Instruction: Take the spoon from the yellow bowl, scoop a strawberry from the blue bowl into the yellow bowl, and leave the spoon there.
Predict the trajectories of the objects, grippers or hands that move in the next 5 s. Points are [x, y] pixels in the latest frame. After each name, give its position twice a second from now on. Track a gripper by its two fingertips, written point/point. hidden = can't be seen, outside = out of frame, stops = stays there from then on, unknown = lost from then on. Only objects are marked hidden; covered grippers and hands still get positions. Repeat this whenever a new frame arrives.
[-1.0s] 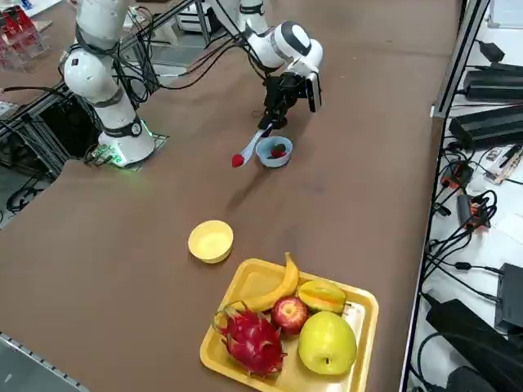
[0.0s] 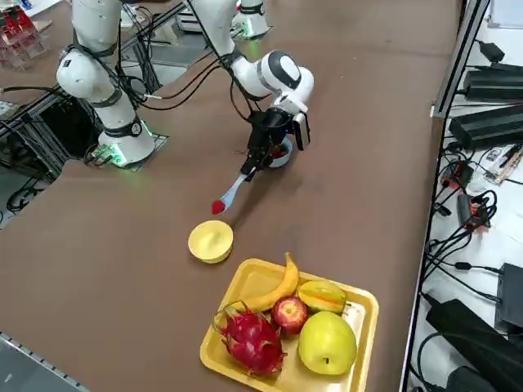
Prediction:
light blue spoon: [232, 193] [226, 201] [224, 205] [224, 207] [223, 209] [225, 211] [226, 213] [228, 206] [231, 197] [234, 188] [232, 192]
red strawberry: [218, 207] [212, 215] [210, 218] [209, 220] [210, 223] [215, 233] [220, 243] [221, 245] stops
gripper: [245, 175]/[246, 177] [239, 185]/[240, 187] [239, 192]/[239, 193] [240, 192]/[240, 193] [243, 197]/[242, 198] [246, 200]/[244, 200] [247, 203]/[245, 203] [249, 203]/[247, 203] [249, 196]/[247, 196] [256, 178]/[255, 179] [256, 171]/[256, 171]

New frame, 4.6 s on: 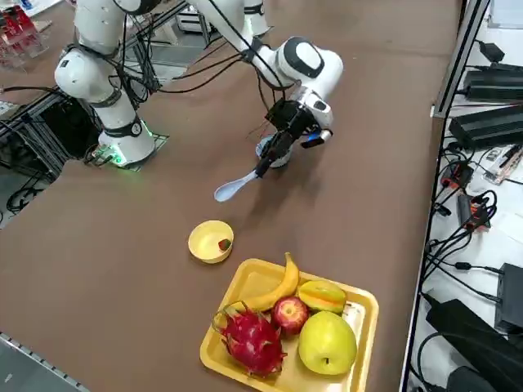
light blue spoon: [235, 186] [232, 195] [229, 203] [227, 213] [225, 223] [223, 229] [222, 230] [220, 233] stops
gripper: [257, 175]/[256, 175] [255, 172]/[254, 173] [246, 187]/[247, 188] [241, 197]/[242, 199] [241, 206]/[242, 207] [236, 214]/[238, 216] [235, 212]/[239, 218] [238, 202]/[246, 216] [255, 184]/[262, 196] [271, 158]/[277, 167] [274, 133]/[281, 136]

